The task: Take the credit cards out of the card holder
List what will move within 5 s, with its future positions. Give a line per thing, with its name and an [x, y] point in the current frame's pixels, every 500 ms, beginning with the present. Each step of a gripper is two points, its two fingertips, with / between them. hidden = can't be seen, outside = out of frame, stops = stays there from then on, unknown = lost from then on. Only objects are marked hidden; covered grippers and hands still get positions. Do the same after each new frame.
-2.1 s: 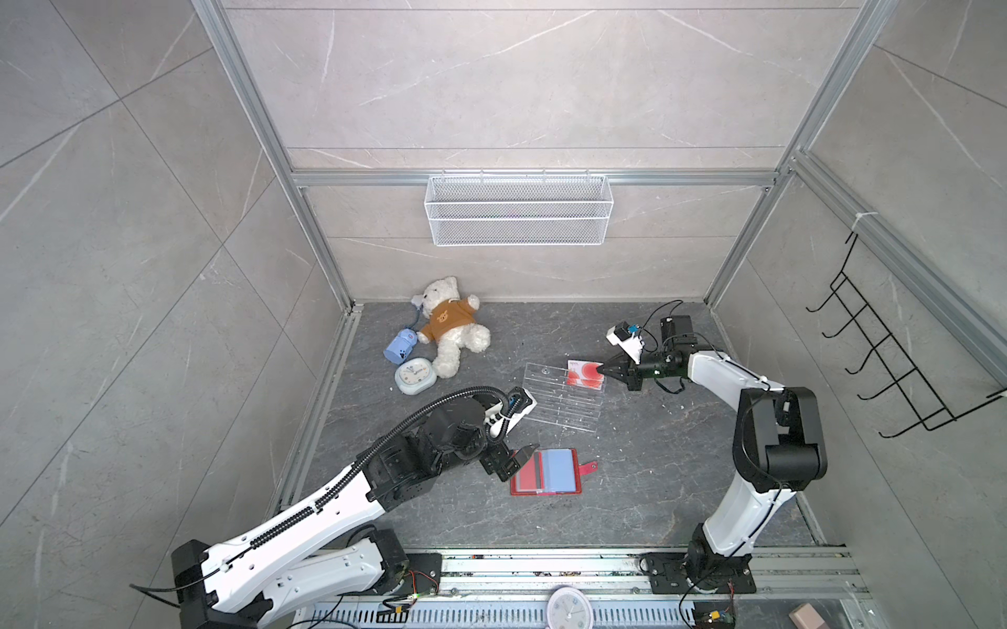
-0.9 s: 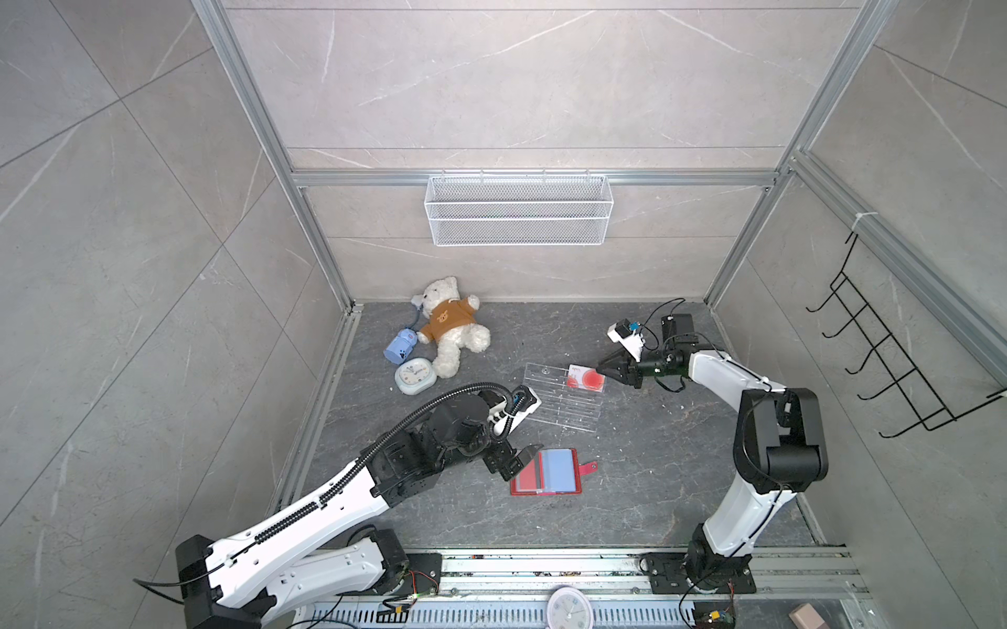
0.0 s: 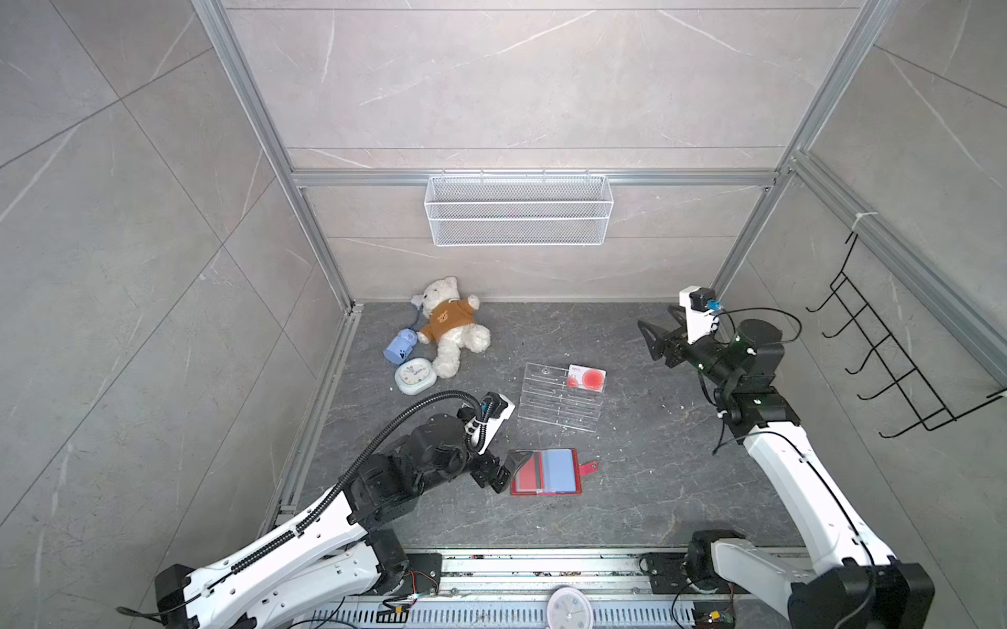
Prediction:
left gripper: [532, 451]/[511, 475] [527, 445]/[513, 472] [517, 448]/[510, 475] [517, 456]/[511, 477] [522, 466]/[514, 478] stops
right gripper: [667, 308]/[637, 322] [691, 337]/[673, 327] [683, 354]/[668, 346] [668, 378]/[655, 375] [651, 406]/[643, 409] [619, 431]/[615, 434] [595, 447]/[592, 451] [577, 458]/[575, 462] [569, 462]/[567, 467] stops

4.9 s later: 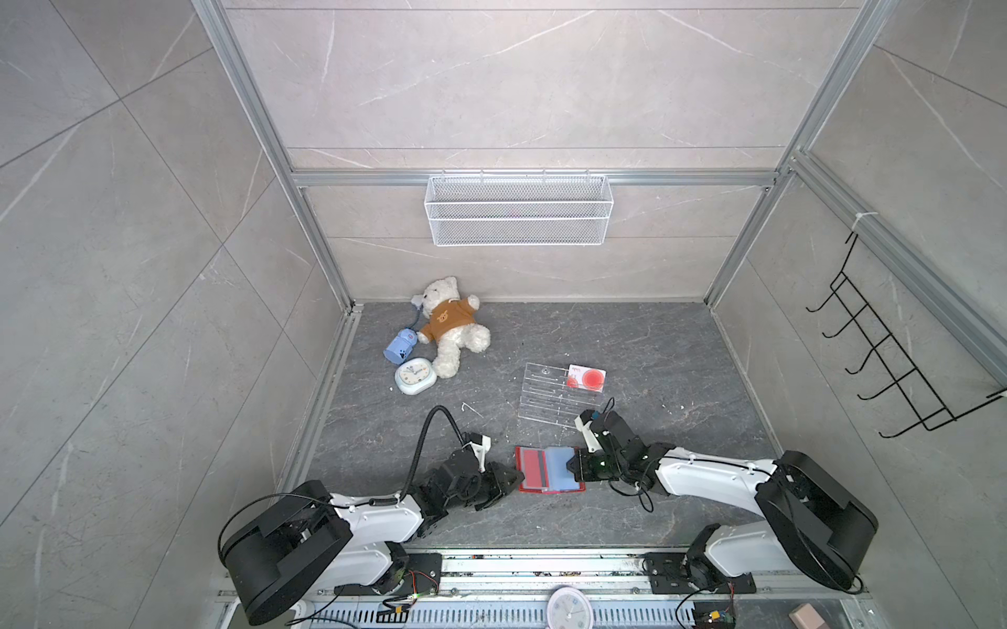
right gripper: [568, 462]/[566, 467] [568, 462]/[566, 467] [567, 462]/[566, 467] [566, 462]/[565, 467] [561, 461]/[560, 467] [548, 471]/[545, 478] [537, 481]/[532, 488] stops

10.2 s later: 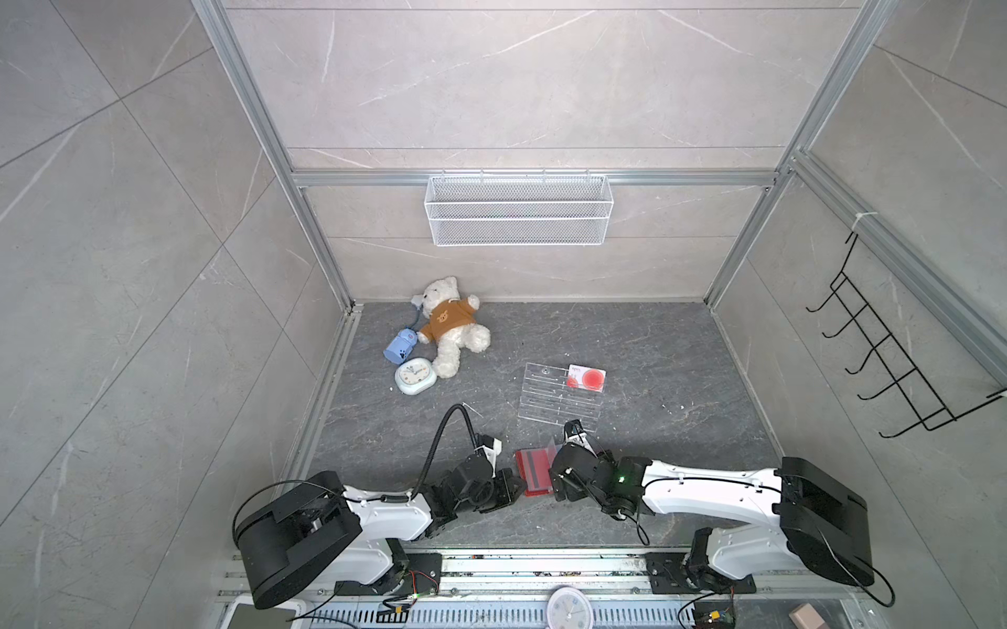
left gripper: [524, 481]/[522, 487] [520, 485]/[518, 491] [516, 487]/[514, 494] [512, 486]/[510, 494] [518, 470]/[508, 488] [533, 467]/[518, 484] stops

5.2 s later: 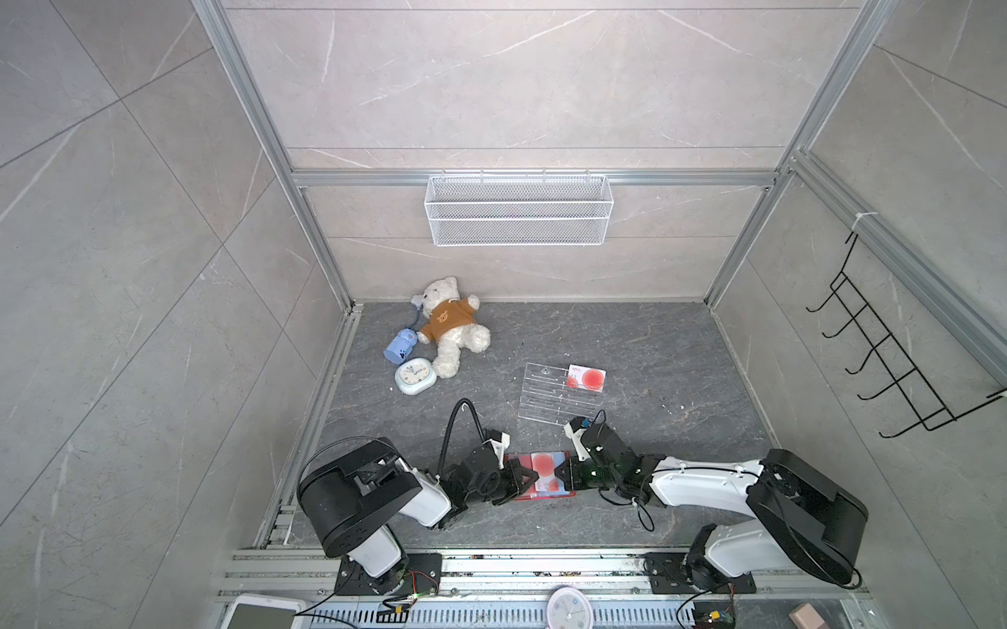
red and white card: [543, 473] [540, 474] [537, 475] [536, 475] [529, 476] [520, 477] [514, 473] [516, 468] [522, 465] [534, 459] [559, 441]
left gripper: [538, 473]/[532, 481] [535, 474]/[531, 481] [534, 475]/[531, 480] [536, 475]/[533, 480] [530, 476]/[527, 480] [519, 478]/[516, 483] [514, 476]/[511, 480] [516, 469]/[513, 474] [520, 466]/[517, 471] [532, 460]/[529, 465] [555, 442]/[553, 447]
right gripper: [555, 467]/[554, 472] [555, 468]/[554, 473] [555, 469]/[554, 473] [555, 469]/[554, 473] [556, 469]/[555, 474] [558, 470]/[556, 475] [562, 468]/[561, 473] [566, 462]/[568, 470] [570, 457]/[577, 471] [575, 457]/[588, 475] [582, 454]/[598, 474]

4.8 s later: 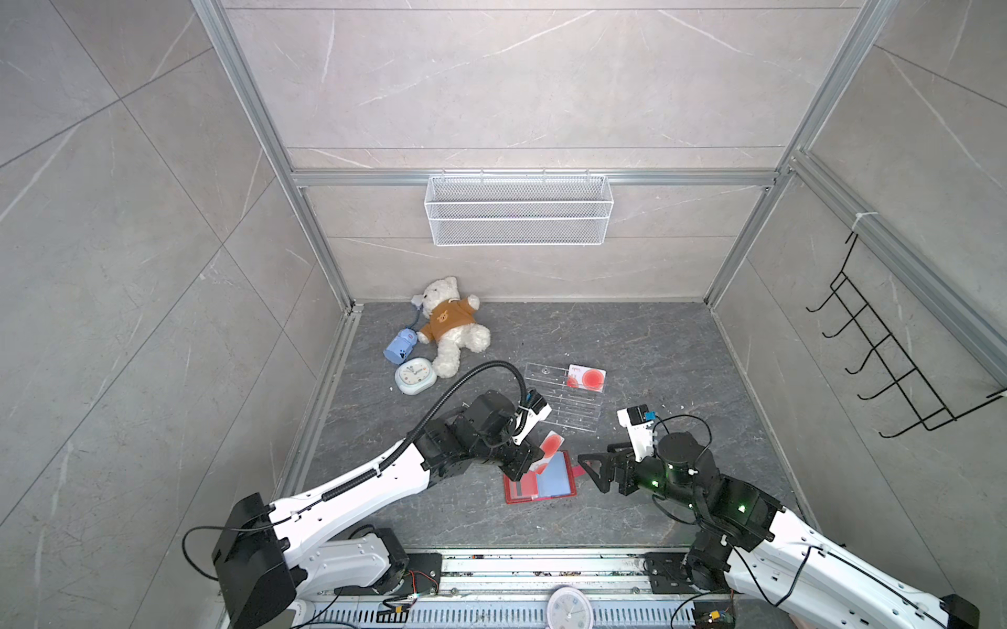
red and white card: [546, 451] [571, 431] [580, 417] [582, 403] [584, 393] [585, 384] stops
left gripper: [544, 453]/[541, 456] [565, 431]/[565, 436] [575, 416]/[577, 421] [582, 401]/[582, 407] [586, 391]/[586, 397] [590, 382]/[590, 388] [590, 382]/[590, 388] [590, 384]/[590, 390] [591, 381]/[589, 389] [593, 374]/[587, 387] [598, 365]/[590, 379]
right gripper: [577, 456]/[593, 475] [587, 454]/[608, 459] [595, 455]/[622, 437] [604, 453]/[632, 432] stops

